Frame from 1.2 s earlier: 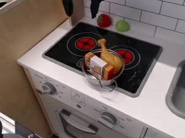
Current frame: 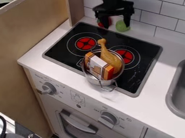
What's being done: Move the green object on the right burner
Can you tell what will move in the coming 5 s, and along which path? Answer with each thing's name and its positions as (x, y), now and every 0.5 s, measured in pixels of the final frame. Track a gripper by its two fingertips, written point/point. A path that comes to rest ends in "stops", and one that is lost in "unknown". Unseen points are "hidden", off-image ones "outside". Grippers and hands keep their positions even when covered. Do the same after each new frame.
green toy pear: (123, 26) (123, 26) (123, 26) (122, 26) (122, 27) (120, 27) (118, 29) (116, 30) (110, 35) (109, 34) (115, 33)
black robot gripper: (107, 29)/(127, 27) (109, 30)/(128, 29) (111, 31)/(129, 31) (113, 30)/(130, 32) (113, 30)/(130, 32) (112, 31)/(128, 32) (110, 32)/(126, 33) (107, 34)/(123, 36) (101, 38)/(117, 40) (99, 37)/(117, 39) (106, 36)/(123, 38)

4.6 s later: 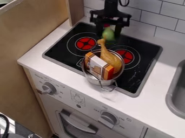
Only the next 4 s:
green toy pear: (108, 34) (117, 32) (127, 40) (132, 50) (133, 55) (132, 57) (131, 58) (131, 59) (131, 60)
black robot gripper: (99, 37)/(116, 39) (108, 36)/(125, 38) (118, 44)/(136, 46) (123, 53)/(141, 55) (124, 59)/(144, 61) (122, 60)/(144, 63) (120, 55)/(143, 59) (119, 49)/(141, 53) (117, 42)/(140, 48)

